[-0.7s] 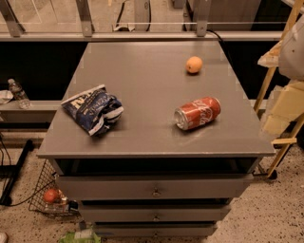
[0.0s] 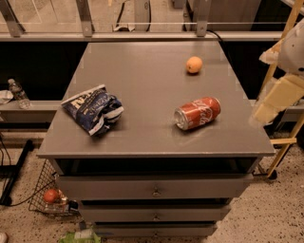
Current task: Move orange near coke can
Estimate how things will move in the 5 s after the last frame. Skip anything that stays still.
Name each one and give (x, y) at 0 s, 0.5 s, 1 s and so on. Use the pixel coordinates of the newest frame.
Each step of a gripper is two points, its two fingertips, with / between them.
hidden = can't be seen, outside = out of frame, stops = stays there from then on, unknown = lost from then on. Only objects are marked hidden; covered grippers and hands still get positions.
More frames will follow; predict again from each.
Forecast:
orange: (194, 65) (194, 65) (194, 65) (194, 65) (194, 65) (194, 65) (193, 65) (191, 65) (188, 62) (200, 56) (212, 57)
robot gripper: (253, 123)/(262, 58) (242, 96)/(259, 44) (231, 69)/(256, 29) (216, 72)/(243, 37) (192, 72)/(220, 43) (181, 71)/(206, 45) (176, 72)/(197, 49) (176, 72)/(192, 52) (182, 70)/(190, 55) (195, 65)/(203, 49) (209, 67)/(213, 50)

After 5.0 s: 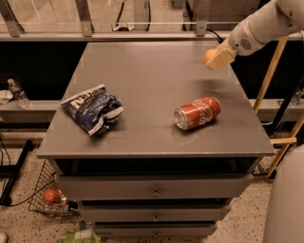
orange: (212, 57) (210, 61) (212, 67) (216, 73) (226, 78) (234, 83) (241, 94) (238, 101) (233, 105) (229, 106) (228, 105)
robot gripper: (209, 67)/(213, 50) (208, 71)/(211, 53) (211, 77)/(212, 58) (218, 84)/(215, 63) (228, 89)/(223, 68) (239, 93)/(230, 73) (249, 102)/(235, 83) (247, 109)/(230, 90) (242, 113)/(225, 94) (238, 114)/(221, 96) (237, 115)/(218, 94)

